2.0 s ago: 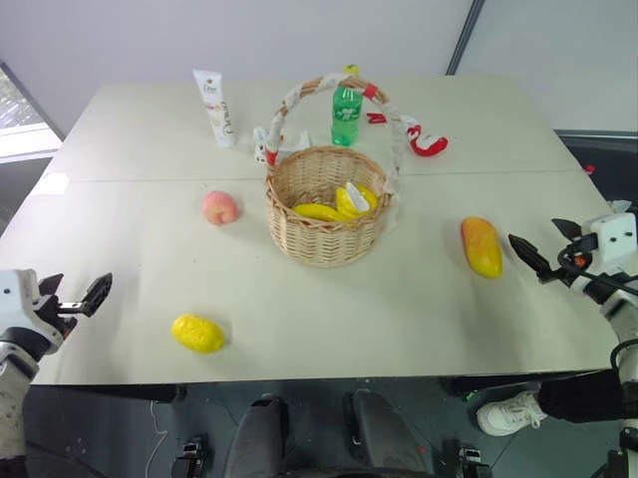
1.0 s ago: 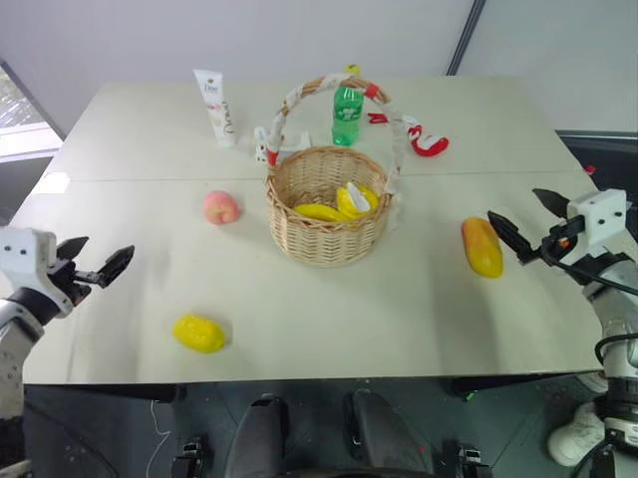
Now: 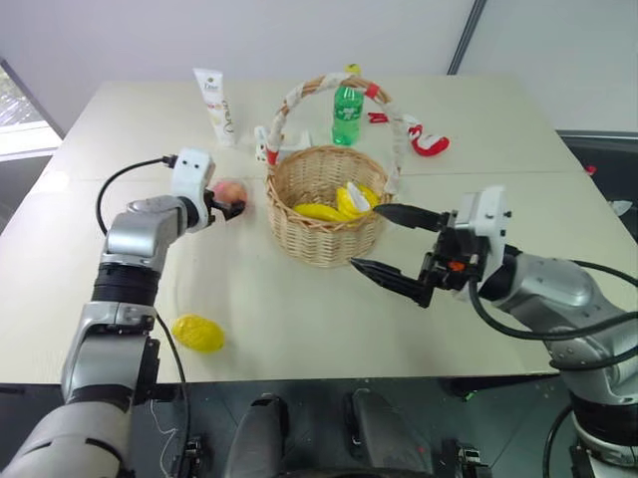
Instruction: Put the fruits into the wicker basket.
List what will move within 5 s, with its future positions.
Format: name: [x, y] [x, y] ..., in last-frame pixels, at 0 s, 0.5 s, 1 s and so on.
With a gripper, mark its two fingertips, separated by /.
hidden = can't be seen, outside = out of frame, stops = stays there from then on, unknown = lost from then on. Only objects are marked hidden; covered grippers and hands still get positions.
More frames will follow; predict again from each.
pink peach: [229, 195] [221, 181] [214, 179] [216, 178] [217, 176] [209, 173] [200, 169] [281, 167] [290, 186] [316, 188] [318, 188]
left gripper: [245, 204]/[212, 191] [233, 202]/[202, 189] [232, 198]/[200, 186] [234, 192]/[201, 182] [235, 186]/[202, 177] [225, 182]/[192, 174] [211, 177]/[179, 169] [288, 184]/[265, 160] [320, 193]/[294, 157] [207, 283]/[205, 235] [175, 332]/[202, 279]
right gripper: [350, 260]/[373, 208] [338, 260]/[360, 206] [333, 258]/[355, 205] [328, 256]/[351, 203] [324, 254]/[347, 201] [324, 254]/[347, 201] [324, 254]/[347, 201] [346, 242]/[370, 193] [345, 243]/[370, 194] [339, 247]/[362, 196] [332, 249]/[353, 198]

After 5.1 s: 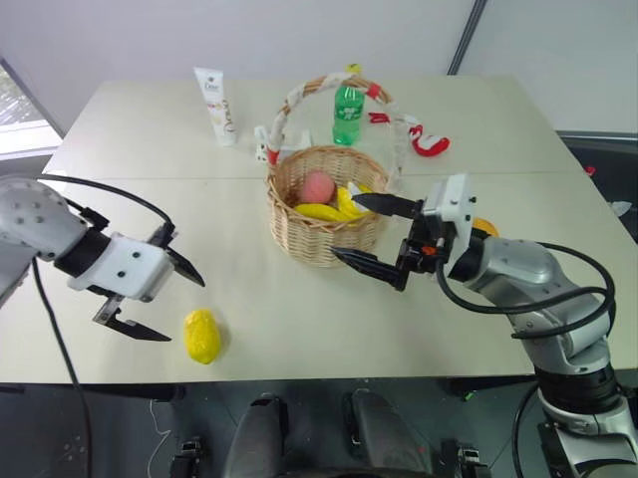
yellow lemon: [202, 336] [202, 336] [201, 336] [206, 336] [299, 166] [326, 206] [326, 209] [322, 212] stops
orange-yellow mango: [481, 247] [481, 247] [481, 247] [481, 247] [481, 247] [481, 247] hidden [471, 245] [401, 229] [353, 207] [340, 195]
left gripper: [172, 340]/[205, 286] [175, 362]/[218, 317] [188, 353]/[213, 324] [201, 337]/[210, 326] [291, 170]/[287, 153] [330, 190]/[315, 159] [348, 216]/[331, 181] [349, 247]/[334, 210] [291, 213]/[270, 182] [287, 213]/[264, 184] [295, 215]/[272, 187]
right gripper: [330, 249]/[351, 198] [330, 314]/[339, 253] [330, 311]/[341, 251] [327, 298]/[339, 238] [324, 287]/[338, 228] [339, 262]/[359, 207] [419, 236]/[450, 207] [447, 238]/[478, 219] [379, 242]/[399, 208] [344, 216]/[373, 187] [350, 196]/[385, 174]

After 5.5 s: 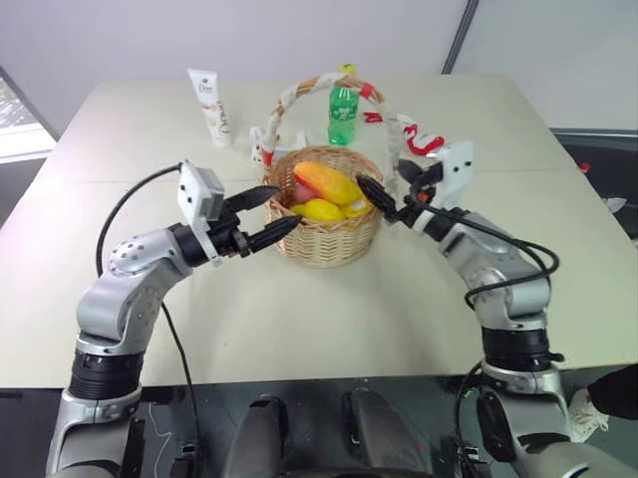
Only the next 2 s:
pink peach: [307, 190] [388, 181] [486, 170] [507, 170] [504, 168]
yellow lemon: [320, 212] [389, 201] [472, 187] [491, 185] [488, 184]
orange-yellow mango: [327, 183] [414, 178] [521, 171] [545, 169] [542, 168]
wicker basket: [329, 191] [406, 183] [501, 172] [522, 171] [520, 170]
half-peeled banana: [339, 205] [410, 199] [499, 191] [519, 190] [516, 189]
left gripper: [303, 217]/[280, 189] [311, 216]/[290, 189] [320, 215]/[299, 189] [281, 226]/[257, 206] [242, 238]/[216, 223]
right gripper: [357, 176]/[397, 162] [440, 171]/[470, 168] [541, 168]/[564, 168] [488, 206]/[521, 195] [420, 245]/[452, 219]

